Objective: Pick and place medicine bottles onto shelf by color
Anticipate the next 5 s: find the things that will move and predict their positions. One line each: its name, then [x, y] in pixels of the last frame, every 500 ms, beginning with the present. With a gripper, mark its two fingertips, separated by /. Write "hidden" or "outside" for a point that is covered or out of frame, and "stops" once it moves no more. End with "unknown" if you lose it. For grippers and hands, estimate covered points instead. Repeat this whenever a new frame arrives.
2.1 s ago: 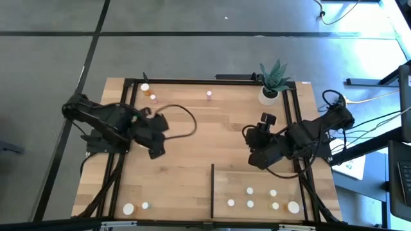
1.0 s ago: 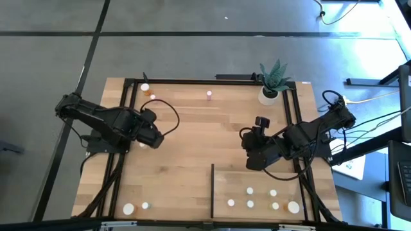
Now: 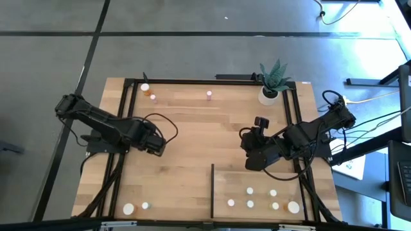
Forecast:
robot's left gripper: [145, 147]/[151, 149] [142, 146]/[149, 148] [137, 144]/[143, 146] [137, 144]/[143, 147] [139, 144]/[145, 147] [142, 144]/[147, 146] [144, 144]/[147, 146] [163, 138]/[166, 141] [194, 124]/[196, 128] [219, 123]/[220, 127] [217, 130]/[218, 134]
robot's right gripper: [241, 146]/[243, 136] [240, 147]/[242, 137] [240, 147]/[242, 137] [239, 147]/[242, 137] [239, 147]/[241, 137] [239, 147]/[241, 137] [238, 147]/[240, 137] [242, 156]/[242, 145] [251, 152]/[251, 141] [256, 152]/[256, 141] [256, 152]/[256, 141]

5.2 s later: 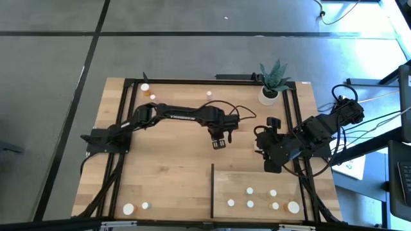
robot's left gripper: [217, 132]/[218, 136] [216, 134]/[217, 138] [217, 135]/[217, 139] [217, 135]/[217, 141] [217, 134]/[217, 140] [215, 132]/[215, 140] [198, 132]/[199, 140] [183, 131]/[185, 140] [177, 132]/[178, 141] stops
robot's right gripper: [256, 152]/[257, 141] [256, 152]/[257, 141] [256, 152]/[256, 141] [256, 152]/[256, 141] [256, 152]/[256, 141] [253, 152]/[254, 141] [240, 155]/[240, 145] [222, 147]/[222, 138] [219, 138]/[220, 130] [219, 142]/[218, 134] [218, 143]/[217, 133]

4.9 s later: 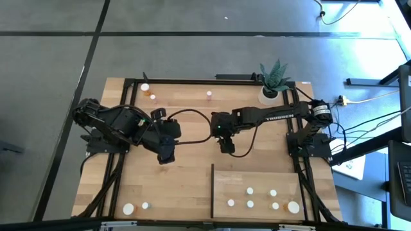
robot's left gripper: [176, 132]/[178, 141] [176, 132]/[178, 141] [176, 132]/[178, 141] [176, 132]/[178, 141] [176, 132]/[178, 141] [176, 132]/[178, 141] [176, 132]/[178, 141] [178, 134]/[180, 143] [185, 142]/[186, 152] [194, 154]/[194, 163] [194, 154]/[194, 163]
robot's right gripper: [218, 142]/[217, 133] [216, 141]/[215, 131] [216, 141]/[216, 131] [217, 142]/[216, 132] [217, 141]/[216, 134] [217, 142]/[217, 137] [229, 149]/[228, 144] [253, 161]/[254, 155] [264, 173]/[266, 168] [268, 180]/[271, 175] [267, 184]/[269, 179]

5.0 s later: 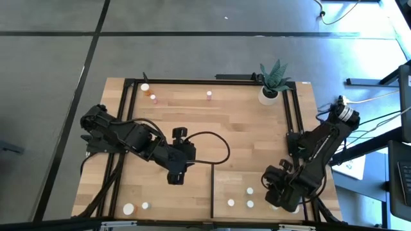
robot's left gripper: [194, 154]/[194, 163] [194, 154]/[194, 163] [194, 154]/[194, 163] [194, 154]/[194, 163] [194, 154]/[194, 163] [185, 154]/[185, 164] [166, 175]/[166, 185] [149, 190]/[149, 200] [131, 207]/[132, 217] [126, 213]/[128, 223] [127, 213]/[129, 223]
robot's right gripper: [267, 184]/[269, 179] [267, 184]/[269, 179] [267, 185]/[270, 180] [265, 186]/[270, 177] [265, 187]/[270, 178] [265, 183]/[269, 173] [257, 182]/[259, 170] [251, 187]/[252, 174] [239, 187]/[239, 174] [230, 182]/[228, 168] [229, 180]/[227, 166]

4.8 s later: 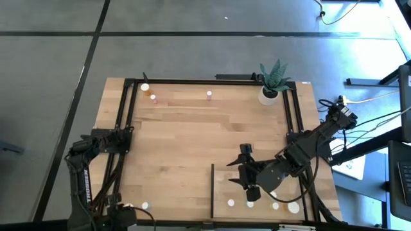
robot's left gripper: [127, 213]/[128, 223] [128, 213]/[129, 223] [128, 214]/[129, 223] [127, 213]/[129, 226] [128, 210]/[130, 227] [129, 204]/[131, 220] [128, 204]/[130, 220] [128, 200]/[130, 215] stops

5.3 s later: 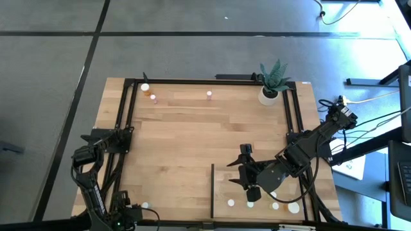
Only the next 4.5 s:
robot's left gripper: [129, 202]/[130, 212] [129, 198]/[130, 208] [132, 186]/[135, 196] [154, 164]/[157, 174] [176, 139]/[177, 149] [192, 121]/[193, 130] [203, 124]/[203, 132] [211, 130]/[210, 138] stops
robot's right gripper: [229, 180]/[227, 166] [229, 180]/[227, 167] [229, 180]/[227, 167] [229, 180]/[227, 167] [229, 180]/[227, 167] [235, 180]/[233, 166] [259, 162]/[256, 148] [259, 157]/[258, 144] [260, 157]/[258, 144] [257, 145]/[258, 132]

